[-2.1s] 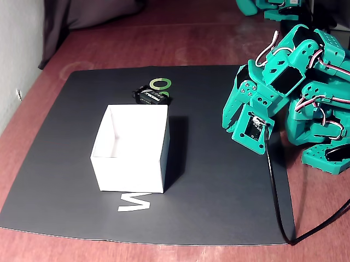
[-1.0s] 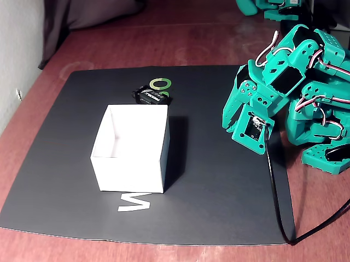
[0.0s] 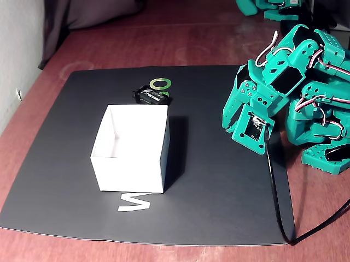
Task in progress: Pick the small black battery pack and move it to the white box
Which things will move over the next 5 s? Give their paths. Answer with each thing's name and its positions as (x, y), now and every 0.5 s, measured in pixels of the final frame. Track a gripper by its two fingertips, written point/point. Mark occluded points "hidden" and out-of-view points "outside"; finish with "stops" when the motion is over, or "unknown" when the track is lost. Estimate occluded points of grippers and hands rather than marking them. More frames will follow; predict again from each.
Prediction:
gripper: (225, 130)/(224, 129) (225, 130)/(224, 129) (225, 130)/(224, 129) (225, 130)/(224, 129) (215, 119)/(215, 119) (178, 63)/(178, 62) (165, 46)/(165, 47) (155, 51)/(154, 52) (157, 70)/(148, 75) (146, 82)/(135, 86) (146, 86)/(135, 91)

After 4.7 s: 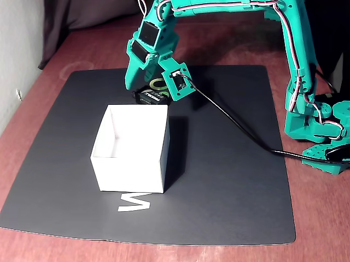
gripper: (143, 82)/(131, 87) (151, 87)/(140, 93) (160, 93)/(149, 99) (160, 99)/(149, 104) (156, 101)/(145, 107) (160, 103)/(149, 109) (161, 104)/(152, 109) stops

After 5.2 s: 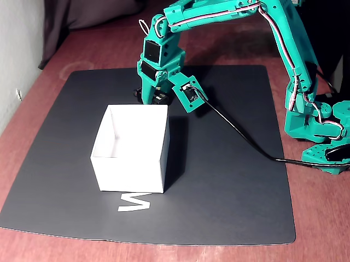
small black battery pack: (152, 97) (153, 97) (137, 82) (111, 76) (114, 104) (127, 123) (128, 127) (129, 130) (132, 138) (134, 141) (134, 144)
gripper: (161, 103)/(153, 108) (158, 101)/(151, 104) (140, 83)/(132, 86) (103, 70)/(94, 71) (123, 110)/(112, 111) (134, 124)/(123, 126) (141, 134)/(131, 137) (133, 132)/(124, 135) (135, 136)/(127, 141) (138, 140)/(130, 145) (138, 140)/(130, 146)

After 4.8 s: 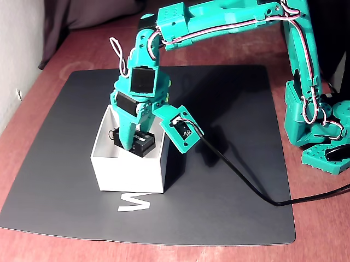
small black battery pack: (134, 141) (133, 149) (132, 154) stops
gripper: (138, 140)/(130, 145) (138, 140)/(129, 147) (138, 140)/(127, 148) (116, 117)/(101, 117) (145, 86)/(131, 81) (188, 92)/(182, 90) (200, 92)/(195, 87) (221, 108)/(215, 104) (224, 117)/(219, 113) (224, 122)/(219, 119) (225, 124)/(225, 123)

